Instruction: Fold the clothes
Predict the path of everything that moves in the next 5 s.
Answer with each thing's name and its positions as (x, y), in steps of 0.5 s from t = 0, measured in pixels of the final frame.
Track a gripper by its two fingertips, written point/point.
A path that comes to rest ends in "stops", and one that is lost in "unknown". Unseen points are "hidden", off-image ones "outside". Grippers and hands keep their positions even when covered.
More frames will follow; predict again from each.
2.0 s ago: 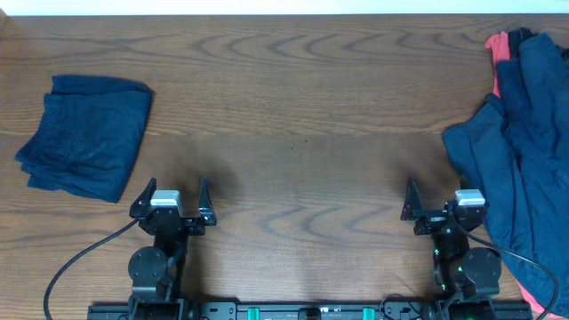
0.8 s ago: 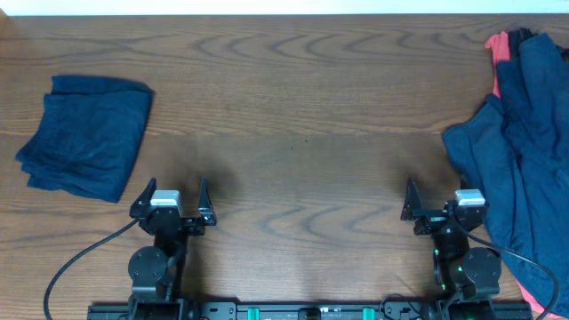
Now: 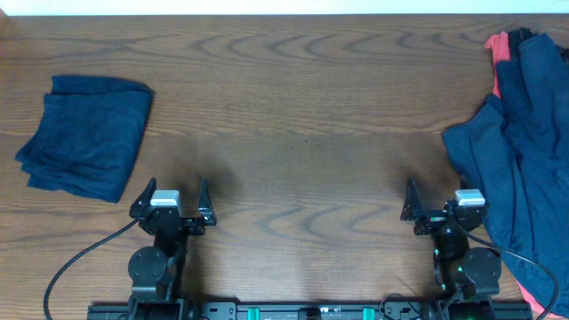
navy blue shorts: (525, 162) (525, 162) (525, 162) (525, 162) (525, 162) (520, 156) (486, 145) (470, 140) (470, 140) (469, 140) (452, 140)
robot's left gripper: (155, 180)/(203, 181) (159, 191)/(205, 189) (157, 192)/(204, 189) (167, 190)/(212, 186) (168, 189)/(212, 185) (168, 186)/(212, 182) (167, 176)/(212, 172) (182, 172)/(225, 168) (199, 175)/(239, 172) stops
robot's right gripper: (411, 179)/(459, 176) (413, 182)/(460, 181) (429, 156)/(478, 163) (434, 141)/(471, 146) (449, 155)/(464, 157) (433, 138)/(433, 138) (332, 72)/(346, 70) (394, 109)/(441, 112) (398, 184)/(440, 186) (395, 203)/(418, 204) (379, 198)/(379, 198)

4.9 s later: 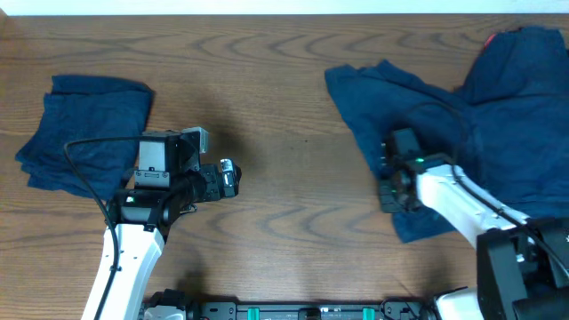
navy blue shorts: (465, 140) (398, 143) (385, 143) (385, 143) (364, 144) (338, 146) (295, 143) (285, 142) stops
robot's left gripper: (199, 176)/(239, 172) (199, 175)/(239, 171) (207, 177)/(246, 173) (261, 194)/(298, 191) (290, 202)/(294, 202) (235, 177)/(236, 177) (191, 159)/(221, 147) (239, 214)/(259, 208) (238, 206)/(256, 198) (238, 205)/(255, 196) (240, 200)/(255, 193)
robot's right gripper: (398, 202)/(398, 202) (286, 183)/(316, 166) (342, 148)/(387, 141) (383, 149)/(430, 151) (384, 149)/(431, 151) (384, 151)/(431, 153) (385, 150)/(432, 153) (387, 151)/(434, 155) stops

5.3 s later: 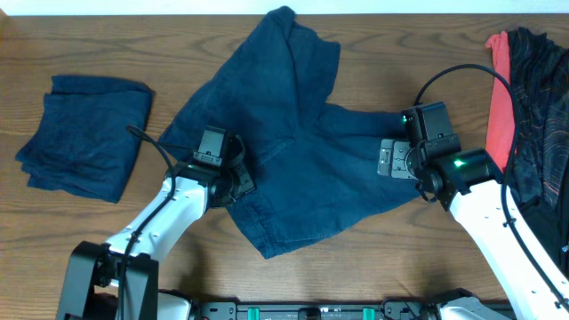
navy blue shorts: (285, 141) (287, 140) (289, 139) (277, 158) (262, 183) (261, 184) (260, 184) (260, 184) (262, 184) (279, 184) (303, 183)
robot's left gripper: (237, 189)/(252, 181) (239, 189)/(254, 181) (253, 183)/(254, 182) (221, 202)/(221, 201) (201, 211)/(201, 211) (197, 210)/(198, 210) (196, 210)/(197, 209) (196, 210)/(197, 209) (187, 209)/(188, 208) (174, 208)/(192, 198) (179, 207)/(202, 194)
robot's right gripper: (387, 153)/(435, 157) (388, 155)/(435, 158) (388, 155)/(435, 158) (414, 150)/(460, 160) (416, 163)/(453, 174) (383, 171)/(417, 178) (384, 167)/(414, 171) (366, 169)/(389, 166) (387, 172)/(414, 172) (394, 172)/(423, 174) (420, 176)/(451, 186)

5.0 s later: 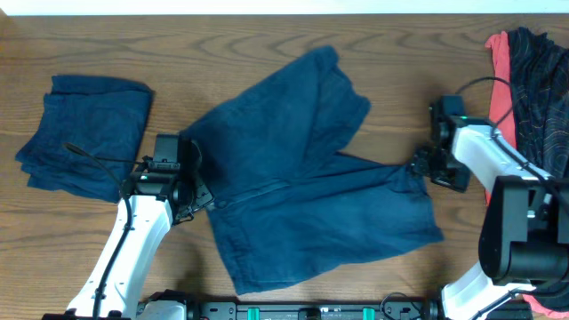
navy blue shorts: (303, 183) (332, 186) (333, 183) (333, 175) (333, 171) (333, 171) (333, 171) (330, 162) (325, 144) stops
robot's left gripper: (179, 207)/(202, 194) (190, 186)/(218, 173) (219, 165)/(223, 164) (227, 126)/(230, 125) (231, 118)/(232, 118) (214, 120)/(226, 118) (269, 150)/(279, 150) (280, 128)/(291, 129) (265, 113)/(283, 113) (211, 171)/(250, 165) (205, 220)/(230, 207)
robot's right gripper: (420, 176)/(451, 186) (449, 192)/(479, 212) (450, 194)/(480, 214) (449, 197)/(480, 216) (443, 184)/(475, 204) (448, 170)/(486, 193) (403, 176)/(438, 183) (388, 178)/(424, 182) (388, 176)/(424, 180) (396, 175)/(436, 183) (409, 182)/(451, 197)

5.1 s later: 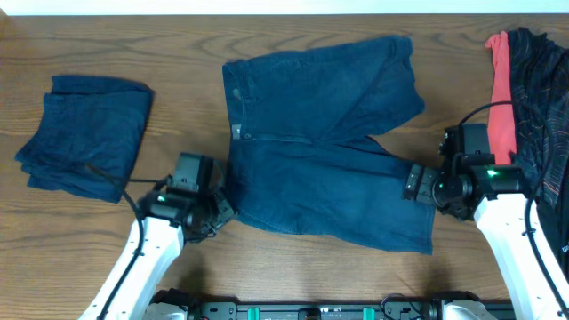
navy blue shorts: (325, 144) (325, 144) (325, 144) (325, 144) (321, 147) (305, 155) (298, 151) (299, 144) (296, 135) (293, 132) (293, 132)
robot's left gripper: (210, 222)/(232, 209) (230, 220)/(242, 211) (237, 212)/(238, 212) (239, 207)/(239, 206) (237, 218)/(237, 218) (229, 235)/(230, 234) (223, 238)/(224, 238) (200, 182)/(201, 182) (191, 139)/(192, 138) (184, 122)/(192, 116) (194, 140)/(206, 131)
robot's right gripper: (408, 187)/(449, 201) (397, 191)/(437, 205) (401, 212)/(439, 230) (400, 235)/(428, 265) (410, 242)/(410, 242) (422, 219)/(422, 219) (440, 157)/(440, 157) (403, 101)/(403, 101) (378, 86)/(378, 86) (357, 64)/(372, 65) (373, 94)/(404, 98)

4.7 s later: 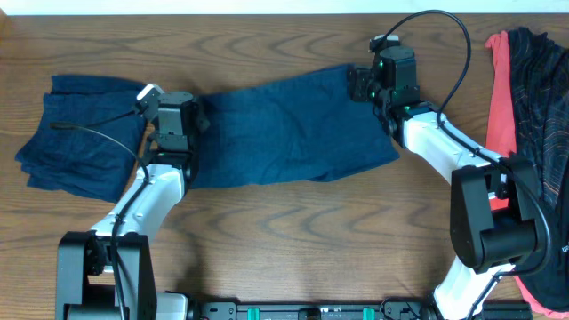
navy blue shorts: (293, 132) (293, 132) (293, 132) (304, 139) (351, 148) (351, 148) (346, 149) (342, 151) (337, 152) (330, 152) (324, 152)
robot's left gripper: (174, 116)/(185, 106) (199, 158)/(211, 149) (190, 160)/(204, 149) (196, 174)/(206, 167) (218, 167)/(236, 160) (239, 123)/(259, 121) (252, 110)/(270, 109) (265, 110)/(266, 110) (241, 120)/(242, 120) (225, 147)/(226, 147) (215, 153)/(221, 150)
robot's right gripper: (350, 70)/(373, 71) (385, 108)/(415, 113) (354, 121)/(377, 122) (376, 148)/(376, 148) (432, 154)/(433, 154) (425, 154)/(432, 155) (423, 154)/(430, 155) (423, 155)/(430, 156) (423, 152)/(429, 154) (418, 130)/(428, 133) (391, 132)/(400, 133)

